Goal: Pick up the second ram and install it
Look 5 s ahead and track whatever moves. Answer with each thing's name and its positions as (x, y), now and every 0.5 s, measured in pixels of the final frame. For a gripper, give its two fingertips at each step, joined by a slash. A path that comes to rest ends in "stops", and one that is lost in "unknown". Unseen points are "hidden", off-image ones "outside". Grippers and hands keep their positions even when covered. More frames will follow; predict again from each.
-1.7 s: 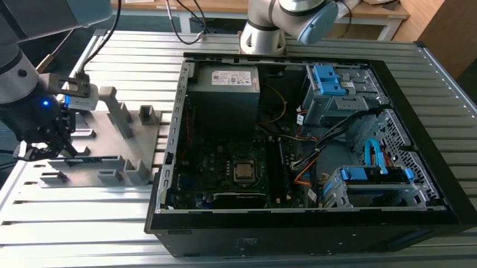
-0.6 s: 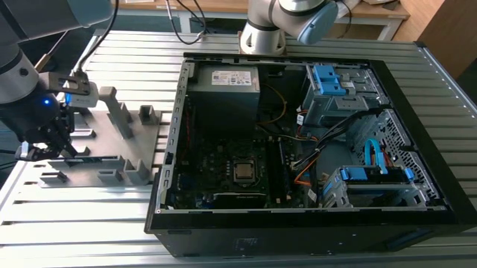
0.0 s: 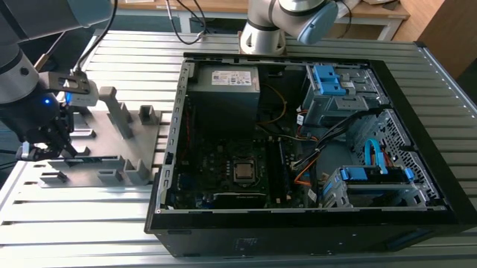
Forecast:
gripper: (71, 156)/(71, 156) (71, 156)/(71, 156) (71, 156)/(71, 156) (70, 156)/(70, 156) (70, 156)/(70, 156) (72, 153)/(72, 154) (73, 150)/(73, 151) (73, 150)/(73, 151) (73, 150)/(72, 151) (74, 146)/(71, 155) (75, 145)/(71, 156)

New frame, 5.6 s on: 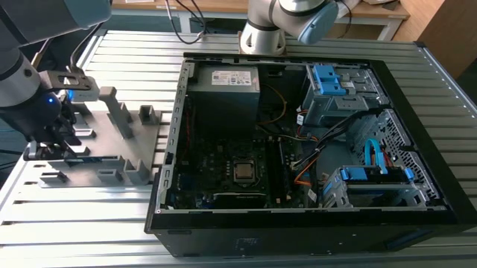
gripper: (76, 146)/(72, 157) (77, 147)/(74, 159) (79, 148)/(75, 160) (81, 150)/(77, 161) (82, 152)/(79, 163) (85, 153)/(81, 164) (88, 154)/(84, 165) (89, 154)/(85, 165) (89, 154)/(86, 165) (88, 156)/(86, 163) (87, 159)/(87, 160)

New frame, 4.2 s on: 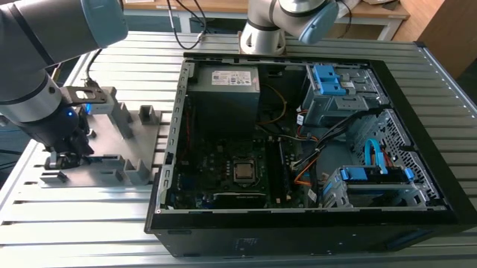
RAM stick: (86, 160) (86, 160) (86, 159) (86, 159) (85, 159) (83, 158) (82, 156) (81, 155) (80, 154) stops
gripper: (89, 154)/(86, 165) (88, 157)/(87, 162) (88, 159)/(87, 160) (88, 159)/(87, 160) (87, 158)/(87, 160) (87, 157)/(86, 159) (85, 156)/(85, 158) (84, 155)/(84, 156) (83, 153)/(83, 155) stops

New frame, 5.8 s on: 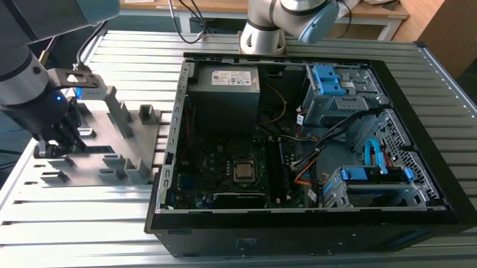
RAM stick: (77, 150) (76, 149) (75, 148) (74, 147) (73, 146) (71, 144) (70, 142) (69, 140) (67, 137) (65, 135) (63, 133)
gripper: (80, 149)/(80, 151) (79, 149)/(79, 150) (79, 148)/(78, 150) (78, 147)/(77, 148) (76, 145)/(76, 147) (75, 144)/(75, 145) (74, 142)/(73, 144) (72, 139)/(71, 141) (70, 137)/(69, 139) (68, 134)/(67, 136) (66, 132)/(65, 134)

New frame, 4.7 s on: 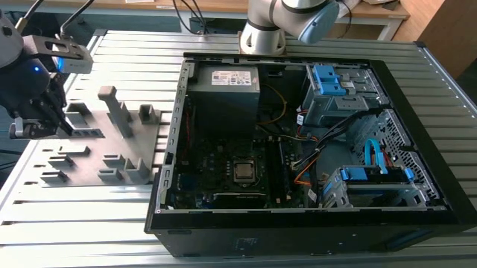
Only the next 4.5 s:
RAM stick: (64, 134) (63, 132) (62, 130) (60, 128) (57, 126) (54, 121) (49, 116) (45, 112) (40, 107) (35, 103)
gripper: (67, 133)/(66, 135) (65, 131)/(64, 133) (63, 129)/(62, 131) (61, 127)/(60, 129) (59, 124)/(58, 126) (57, 121)/(56, 123) (51, 115)/(50, 116) (47, 110)/(46, 112) (43, 105)/(42, 107) (40, 101)/(39, 103)

